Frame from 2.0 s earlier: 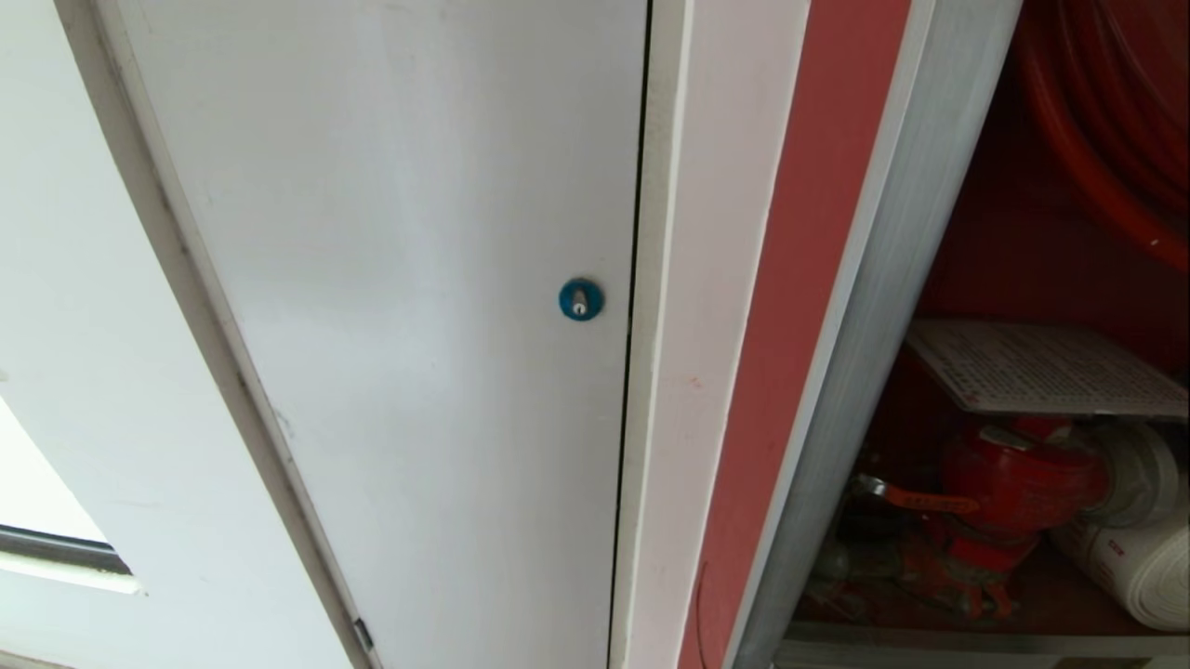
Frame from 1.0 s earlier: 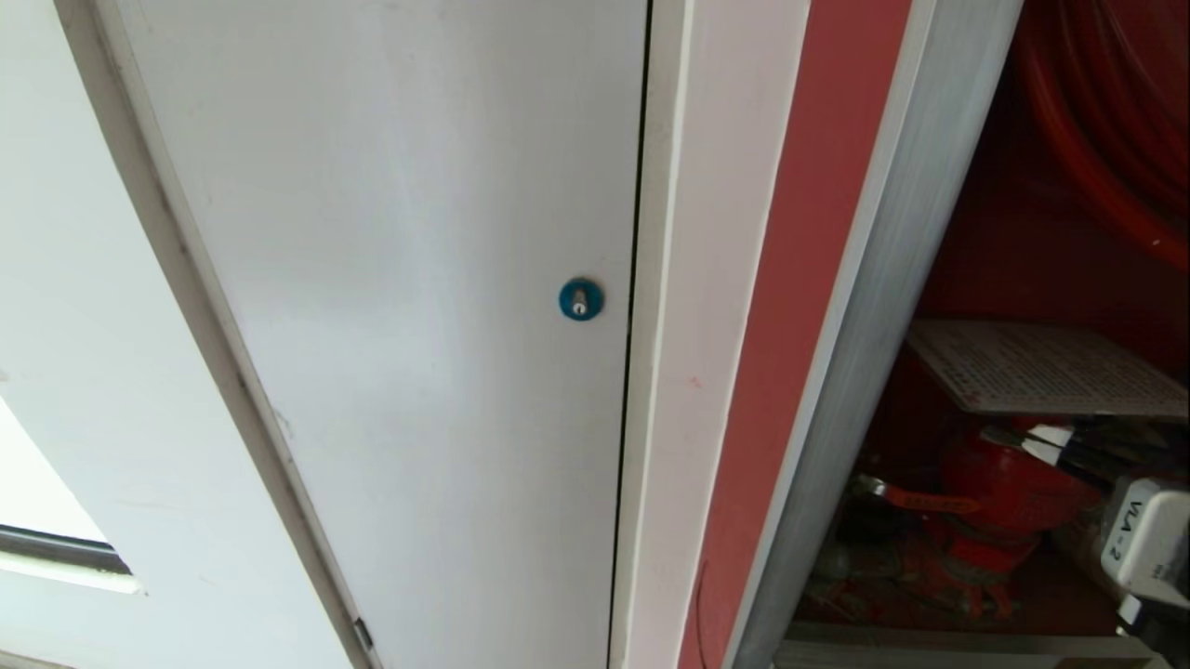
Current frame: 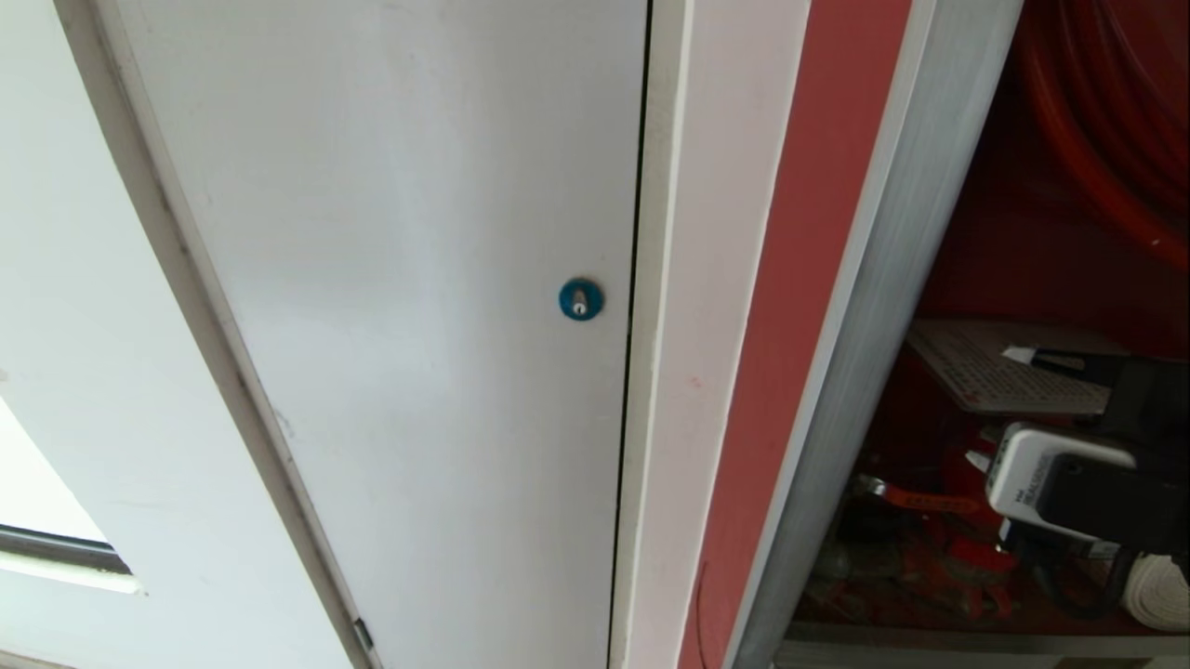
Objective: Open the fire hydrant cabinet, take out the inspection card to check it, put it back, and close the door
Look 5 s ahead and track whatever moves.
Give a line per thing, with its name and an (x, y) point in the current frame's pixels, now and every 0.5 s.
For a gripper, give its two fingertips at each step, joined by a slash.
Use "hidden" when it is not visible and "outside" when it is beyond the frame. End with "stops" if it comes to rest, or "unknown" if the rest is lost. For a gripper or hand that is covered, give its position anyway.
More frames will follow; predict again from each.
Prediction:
laminated inspection card: (1045, 368) (1045, 368) (1045, 368) (1045, 368) (1045, 366) (1045, 365) (1054, 364) (1075, 364) (1108, 359) hidden hidden
robot's right gripper: (987, 446)/(1020, 353) (975, 443)/(1011, 330) (972, 431)/(1011, 313) (955, 412)/(1001, 293) (958, 397)/(988, 319) (978, 363)/(979, 360) (998, 369)/(999, 366) (1048, 367)/(1050, 364) (1134, 331)/(1137, 326) outside outside

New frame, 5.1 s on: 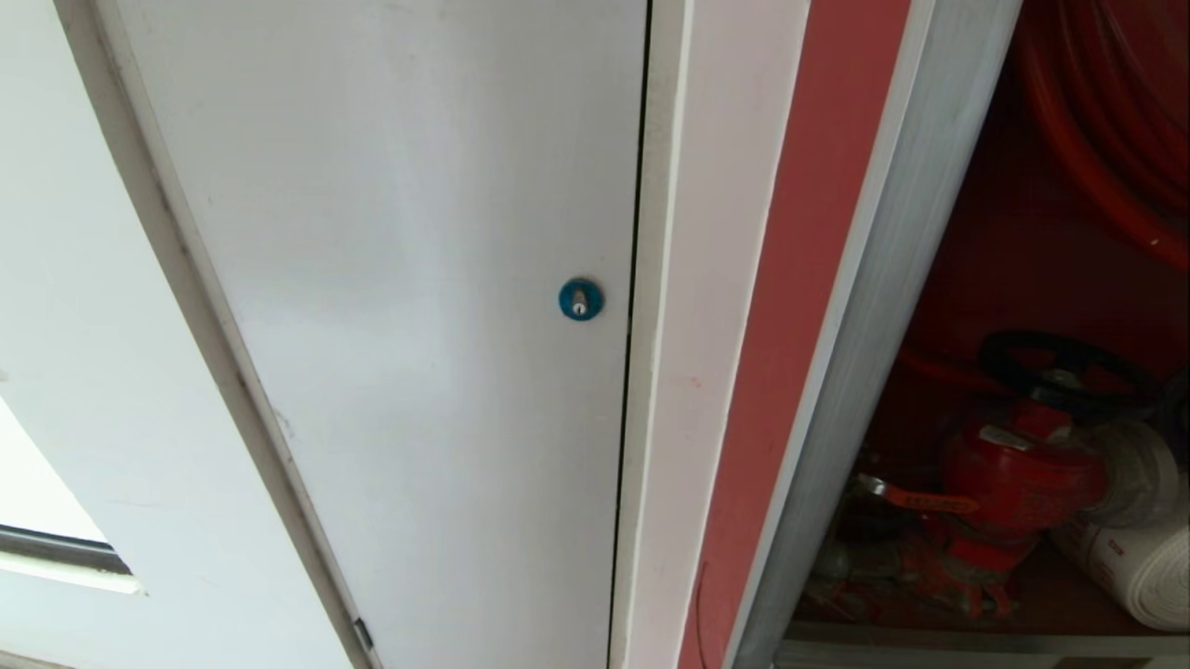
laminated inspection card: hidden hidden hidden hidden (1183, 520) (1033, 407) (901, 339) (823, 336) (775, 320) (765, 309) (766, 308)
robot's right gripper: outside outside outside outside outside outside (1064, 33)/(1054, 39) (920, 63)/(914, 68) (867, 54)/(863, 58) (857, 37)/(853, 42) (860, 35)/(856, 40)

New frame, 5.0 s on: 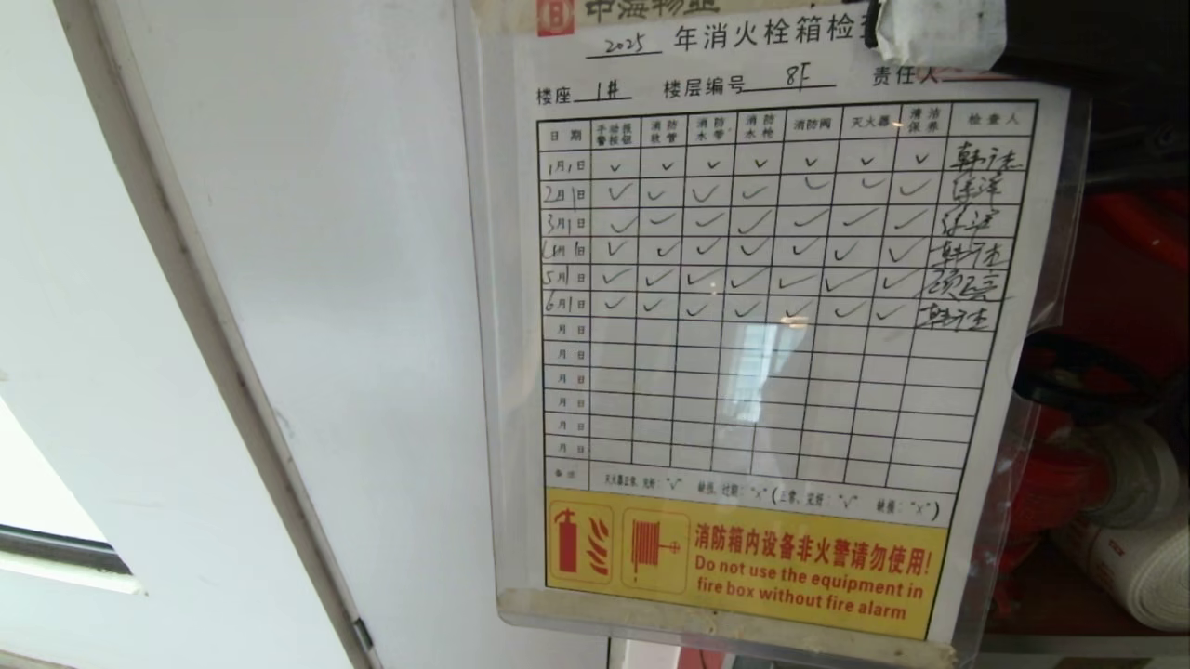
laminated inspection card: (766, 308) (773, 307) (786, 301) (805, 309) (839, 351) (919, 412) (998, 452) (1069, 450) (1125, 397) (1159, 345) (1175, 286)
robot's right gripper: (860, 35)/(856, 40) (872, 29)/(868, 34) (895, 14)/(890, 20) (915, 15)/(910, 21) (921, 80)/(917, 85) (987, 183)/(983, 185) (1098, 259)/(1095, 258) outside outside outside outside

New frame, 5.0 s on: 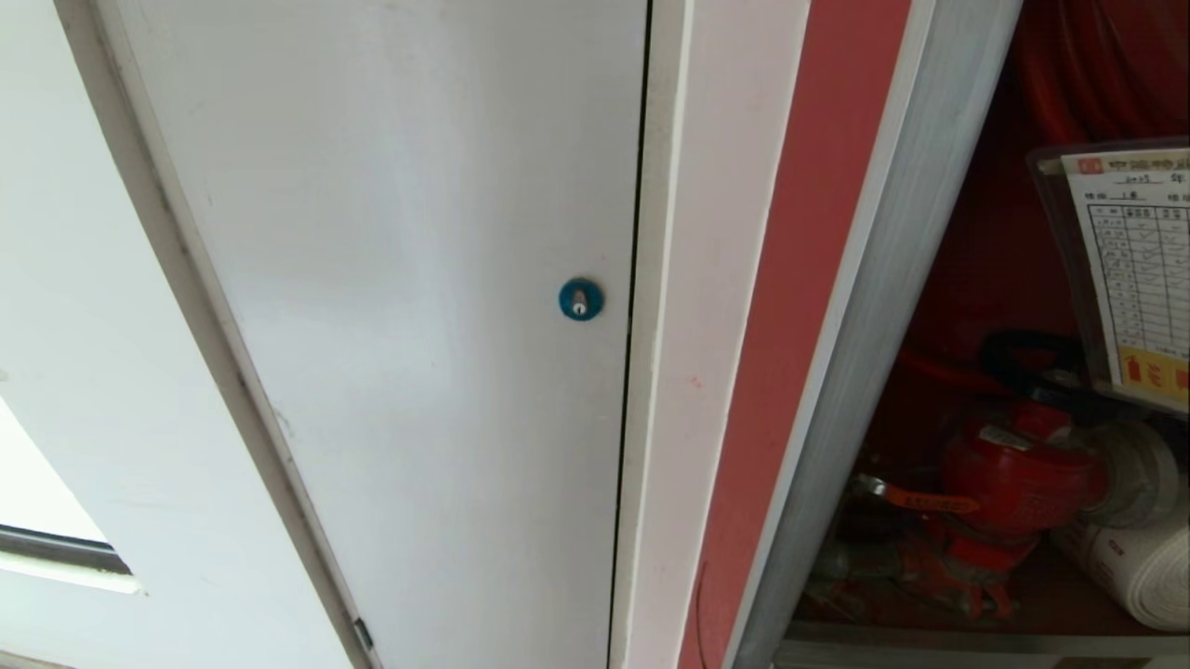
laminated inspection card: (1175, 286) (1186, 261) (1174, 274) (1138, 292) (1078, 298) (1044, 308) (1032, 326) (1032, 345) (1039, 356) stops
robot's right gripper: outside outside outside (1134, 249)/(1137, 244) (1059, 238)/(1061, 234) (1040, 257)/(1041, 253) (1006, 295)/(1007, 291) (979, 323)/(980, 320) (986, 340)/(986, 336) (989, 346)/(989, 342) (980, 364)/(988, 309)

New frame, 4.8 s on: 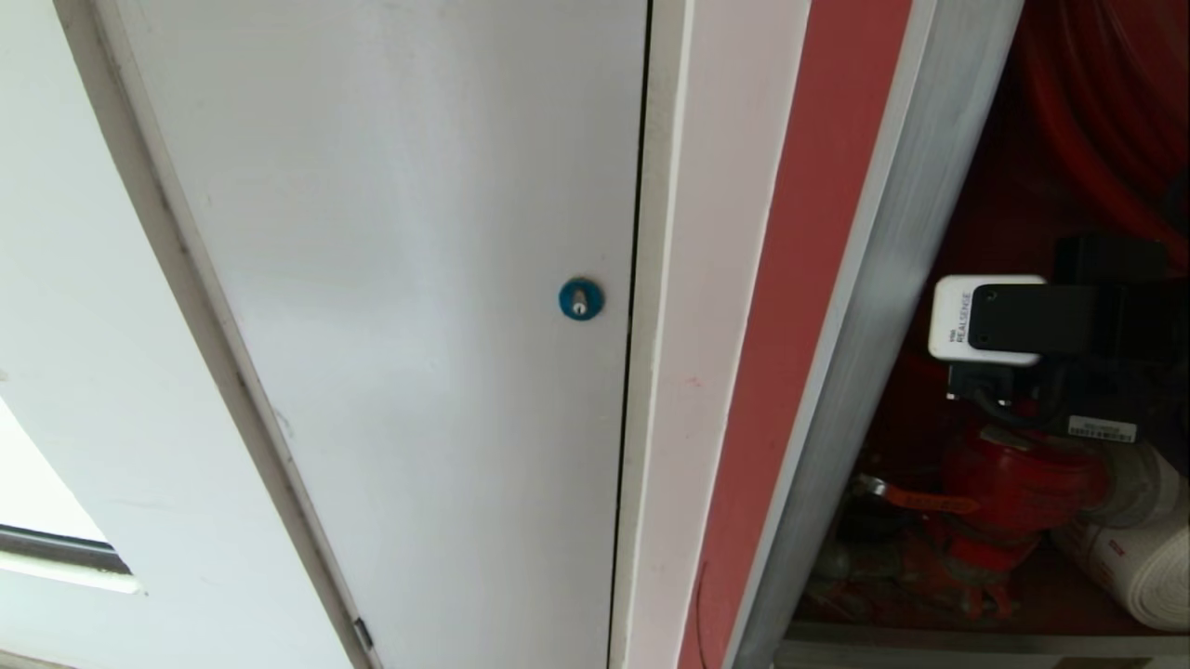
laminated inspection card: (1043, 353) (1043, 358) (1041, 377) stops
robot's right gripper: (983, 345)/(986, 328) (979, 386)/(991, 296) (986, 423)/(997, 304) (973, 426)/(986, 299) (965, 410)/(983, 285) (972, 429)/(986, 302) (991, 444)/(1005, 313) (1037, 466)/(1057, 325) (1119, 475)/(1158, 312) outside outside

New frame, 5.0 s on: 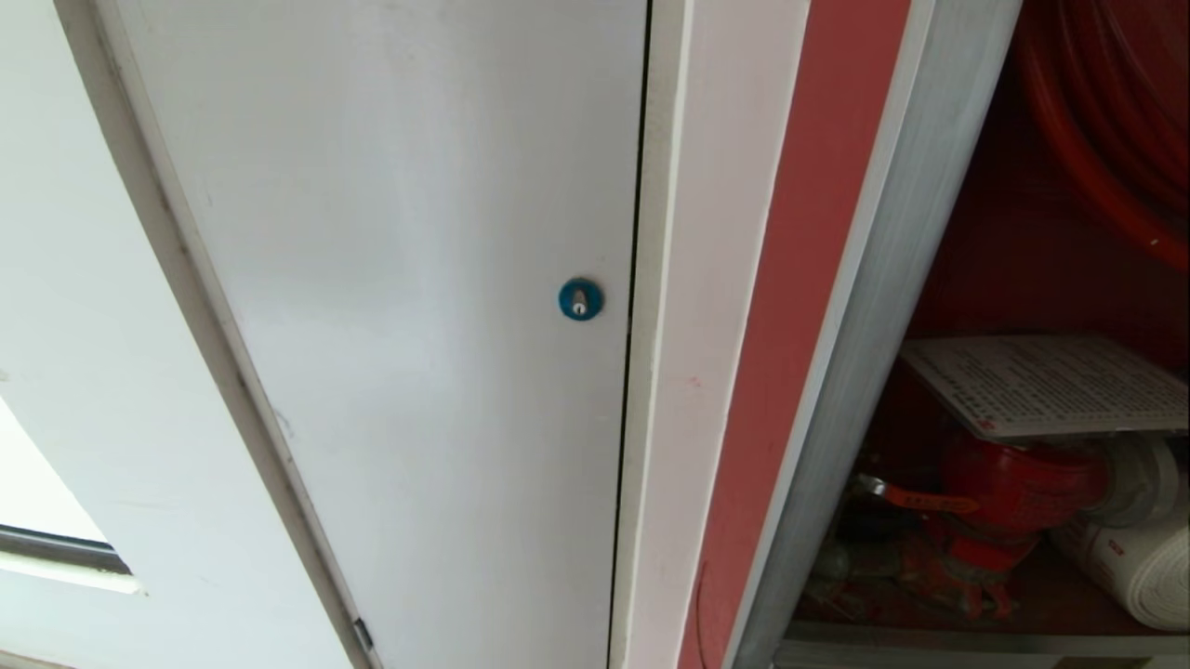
robot's right gripper: outside outside outside outside outside outside outside outside (1167, 404)/(1166, 400) (1176, 438)/(1175, 435) (1173, 420)/(1172, 417)

